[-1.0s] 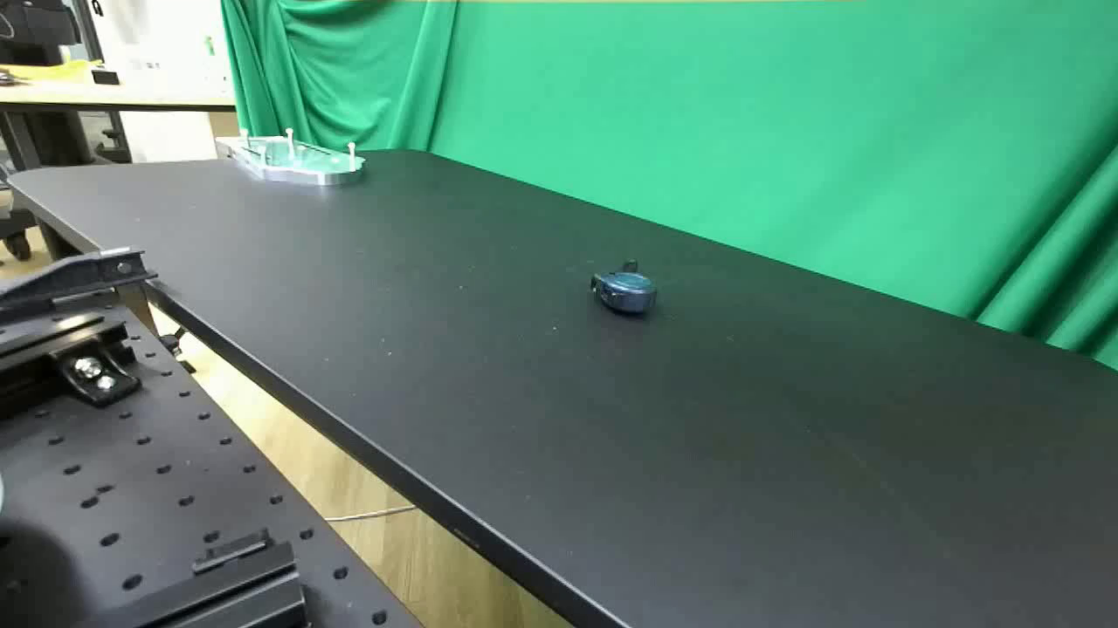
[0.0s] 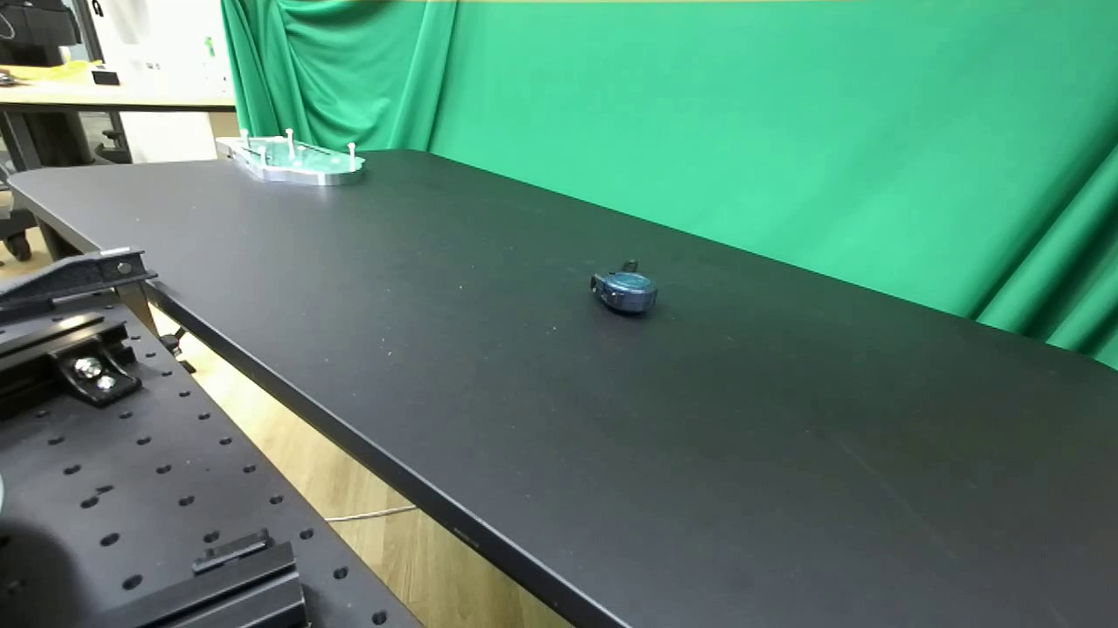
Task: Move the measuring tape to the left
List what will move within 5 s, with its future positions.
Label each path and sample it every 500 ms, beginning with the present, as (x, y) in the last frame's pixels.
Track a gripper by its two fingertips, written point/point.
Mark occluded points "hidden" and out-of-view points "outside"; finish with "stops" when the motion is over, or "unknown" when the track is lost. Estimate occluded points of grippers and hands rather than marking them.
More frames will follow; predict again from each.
black two-finger gripper: outside outside outside (660, 124)/(774, 159) (622, 197)/(721, 234) (620, 200)/(710, 235) (614, 222)/(693, 256) (608, 245)/(678, 278) (607, 259)/(676, 291) (606, 273)/(674, 304) (600, 275)/(664, 304)

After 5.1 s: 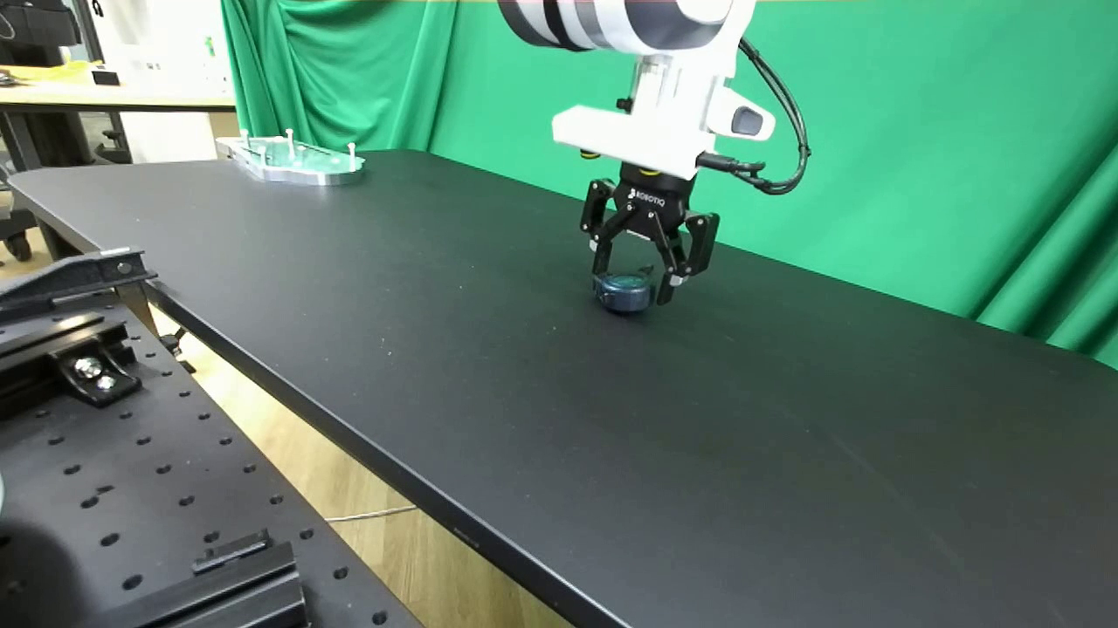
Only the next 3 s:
dark blue measuring tape: (624, 290) (624, 287) (618, 284) (564, 261) (517, 243) (516, 257) (521, 258)
black two-finger gripper: (599, 276)/(662, 304) (610, 277)/(656, 295) (604, 274)/(652, 293) (551, 251)/(596, 269) (504, 234)/(548, 250) (496, 239)/(545, 259) (473, 208)/(540, 241)

